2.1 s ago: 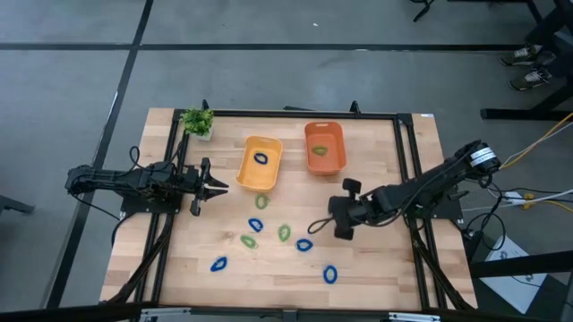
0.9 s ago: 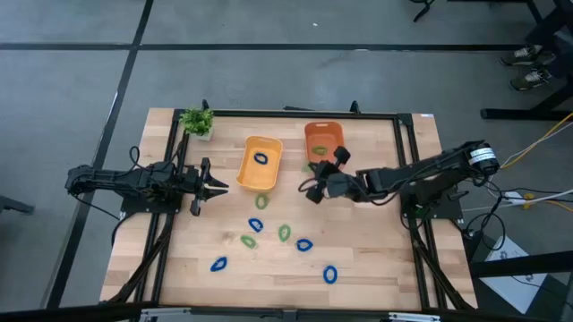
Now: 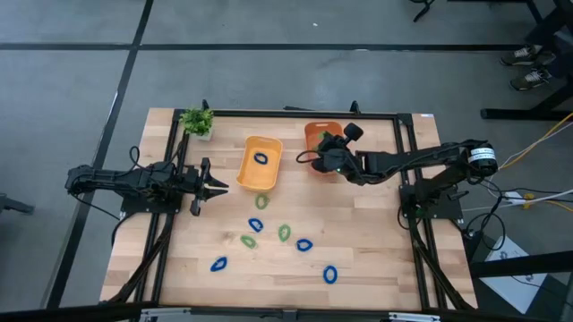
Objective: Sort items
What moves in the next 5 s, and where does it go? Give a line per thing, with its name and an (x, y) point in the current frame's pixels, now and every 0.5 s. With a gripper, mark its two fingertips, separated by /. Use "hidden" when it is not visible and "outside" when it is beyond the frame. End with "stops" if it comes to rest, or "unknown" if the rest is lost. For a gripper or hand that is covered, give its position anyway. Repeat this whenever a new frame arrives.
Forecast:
green hair tie: (323, 137) (328, 136) (332, 136) hidden hidden (321, 157) (321, 157) (321, 157) (321, 157) hidden (321, 157)
robot's right gripper: (327, 132)/(327, 132) (334, 133)/(334, 133) (336, 131)/(337, 131) (333, 132)/(334, 132) (326, 141)/(327, 140) (327, 142)/(329, 140) (325, 148)/(331, 141) (320, 150)/(326, 143) (305, 164)/(308, 156) (301, 177)/(301, 167) (301, 204)/(299, 193)

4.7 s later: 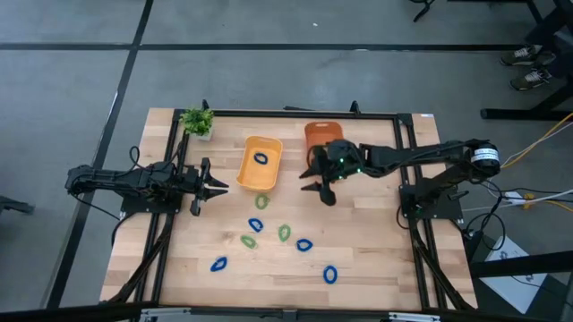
robot's right gripper: (300, 188)/(299, 177) (302, 213)/(298, 202) (292, 218)/(290, 207) (286, 220)/(283, 210) (294, 228)/(292, 218) (305, 242)/(306, 232) (306, 242)/(307, 232) (299, 229)/(301, 218) (299, 215)/(299, 208) (299, 211)/(299, 210) (299, 210)/(299, 209)

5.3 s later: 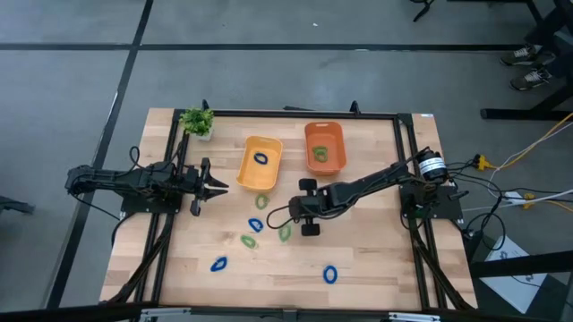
blue hair tie: (297, 218) (289, 213) (277, 194) (263, 174) (262, 164) (261, 156) stops
robot's right gripper: (297, 208)/(297, 207) (288, 204)/(288, 203) (278, 186)/(278, 185) (265, 166)/(266, 165) (264, 151)/(264, 150) (264, 150)/(264, 149) (264, 149)/(265, 148) (267, 151)/(267, 150) (266, 147)/(267, 146) (268, 142)/(268, 142) (264, 152)/(264, 151)

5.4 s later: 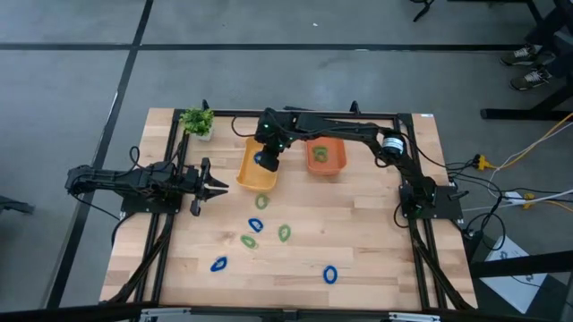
robot's right gripper: (263, 152)/(263, 151) (264, 155)/(265, 150) (277, 156)/(279, 151) (289, 158)/(292, 152) (313, 170)/(315, 163) (320, 191)/(321, 184) (315, 216)/(315, 209) (318, 231)/(317, 225) (320, 231)/(320, 225) (303, 230)/(302, 223) (286, 228)/(285, 221)

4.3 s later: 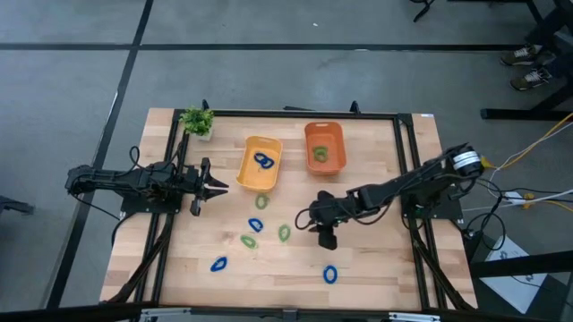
green hair tie: (284, 233) (284, 233) (283, 233) (281, 234) (281, 234) (284, 229) (291, 222) (297, 216) (303, 210) (318, 197) (326, 174)
robot's right gripper: (307, 229)/(308, 223) (291, 227)/(290, 221) (288, 229)/(287, 223) (283, 230)/(282, 223) (279, 231)/(279, 224) (282, 223)/(282, 223) (291, 214)/(291, 214) (300, 208)/(300, 208) (302, 203)/(302, 203) (316, 189)/(316, 189) (326, 163)/(326, 162)

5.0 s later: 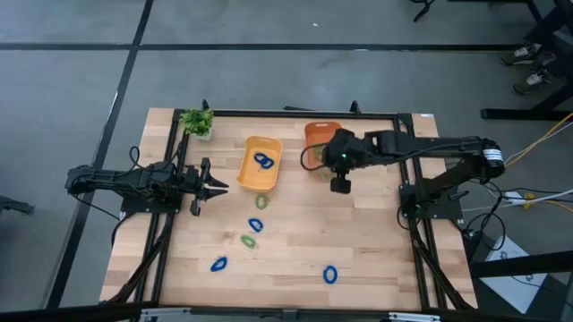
green hair tie: (326, 174) (324, 148) (324, 136) (324, 127) (327, 131) (327, 132) hidden (325, 150) (324, 152) (321, 152) hidden
robot's right gripper: (326, 163)/(326, 162) (326, 140)/(326, 140) (329, 120)/(329, 120) (330, 118)/(330, 118) (331, 123)/(331, 123) (330, 126)/(331, 125) (334, 129)/(334, 129) (332, 136)/(333, 135) (330, 137)/(333, 134) (323, 139)/(327, 133) (309, 163)/(312, 156)

